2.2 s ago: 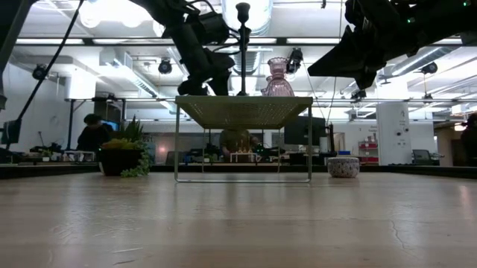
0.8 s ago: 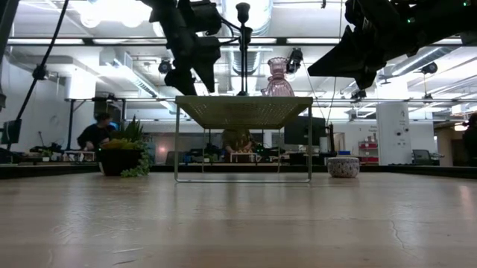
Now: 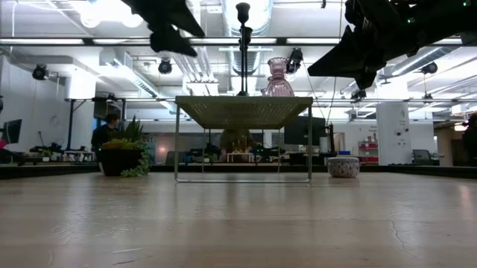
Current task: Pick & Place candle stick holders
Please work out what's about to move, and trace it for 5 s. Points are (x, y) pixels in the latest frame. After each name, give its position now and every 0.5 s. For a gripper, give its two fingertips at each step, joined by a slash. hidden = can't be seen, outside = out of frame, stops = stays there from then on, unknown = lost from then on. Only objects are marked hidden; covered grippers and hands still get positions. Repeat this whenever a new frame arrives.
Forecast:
robot's left gripper: (195, 53)/(202, 36) (157, 23)/outside (133, 41)/(108, 16) (127, 59)/(101, 38) (127, 64)/(101, 43) stops
robot's right gripper: (308, 73)/(308, 73) (308, 73)/(308, 73) (308, 73)/(308, 73) (308, 73)/(308, 73) (305, 65)/(305, 65) (324, 89)/(324, 90) (349, 115)/(356, 120) (348, 127)/(353, 129) (349, 148)/(348, 146) (343, 165)/(341, 159) (345, 178)/(341, 172)

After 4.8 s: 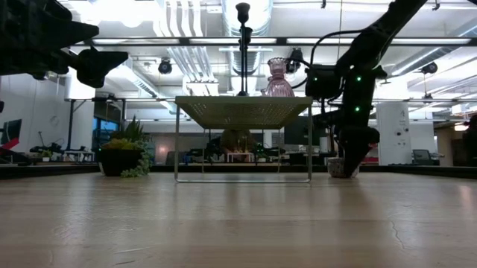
patterned ceramic candle holder: (344, 167) (342, 167) (348, 167) (348, 158) (348, 149) (356, 119) (363, 89) (333, 69) (290, 82) (240, 114) (191, 108)
robot's right gripper: (345, 177)/(341, 170) (340, 174)/(337, 168) (347, 175)/(345, 171) (356, 170)/(353, 168) (346, 153)/(345, 153) (360, 121)/(361, 125) (367, 92)/(362, 105) (329, 61)/(323, 81) (284, 70)/(279, 89) (245, 133)/(242, 138) (167, 114)/(176, 124)

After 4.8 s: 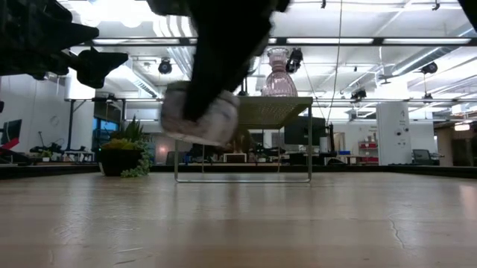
patterned ceramic candle holder: (200, 114) (179, 98) (170, 82) (168, 66) (167, 50) (168, 68) (170, 109) (173, 150) (173, 171) (172, 177) (172, 177)
robot's left gripper: (127, 67)/(101, 47) (128, 62)/(102, 39) (126, 51)/(100, 8) (121, 55)/(90, 10) (118, 50)/(78, 12) (110, 39)/outside (111, 38)/outside (111, 38)/outside (111, 39)/outside (114, 38)/outside (123, 42)/outside
robot's right gripper: (195, 117)/(198, 127) (163, 115)/(171, 124) (170, 92)/(176, 102) (167, 69)/(173, 84) (165, 54)/(170, 71) (148, 56)/(158, 79) (158, 135)/(169, 140) (164, 165)/(175, 164) (155, 168)/(170, 165) (164, 118)/(171, 126) (216, 106)/(216, 106)

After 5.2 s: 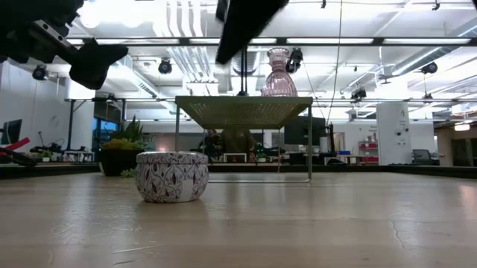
patterned ceramic candle holder: (172, 177) (172, 177) (172, 177) (172, 177) (172, 177) (172, 177) (173, 177) (174, 177) (174, 159) (180, 132) (193, 109)
robot's left gripper: (125, 46)/(84, 2) (135, 36)/outside (175, 37)/outside (188, 73)/(165, 42) (188, 111)/(163, 93) (187, 143)/(163, 138) (186, 167)/(162, 170) (188, 166)/(172, 170) (186, 162)/(169, 166) (189, 104)/(180, 93) (200, 62)/(206, 48)
robot's right gripper: (223, 69)/(223, 69) outside outside (378, 25)/(378, 25) (387, 54)/(387, 54) (387, 53)/(387, 53) (388, 59)/(388, 59) (386, 65)/(386, 65) stops

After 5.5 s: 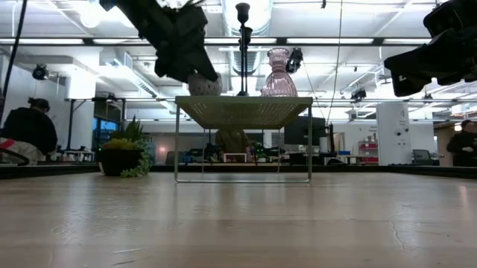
robot's left gripper: (203, 85)/(213, 77) (203, 94)/(215, 87) (204, 91)/(218, 85) (209, 81)/(221, 73) (205, 46)/(208, 35) (173, 18)/(172, 17) (136, 57)/(136, 57) (123, 50)/(123, 50) (116, 44)/(115, 44) (105, 56)/(104, 56) (108, 60)/(107, 60)
robot's right gripper: (385, 64)/(385, 64) (385, 64)/(385, 64) (385, 64)/(385, 64) (385, 64)/(385, 64) (385, 64)/(385, 64) (384, 50)/(384, 50) (386, 50)/(386, 50) (386, 47)/(386, 47) (388, 43)/(388, 43) (388, 56)/(388, 56) (387, 60)/(387, 60)

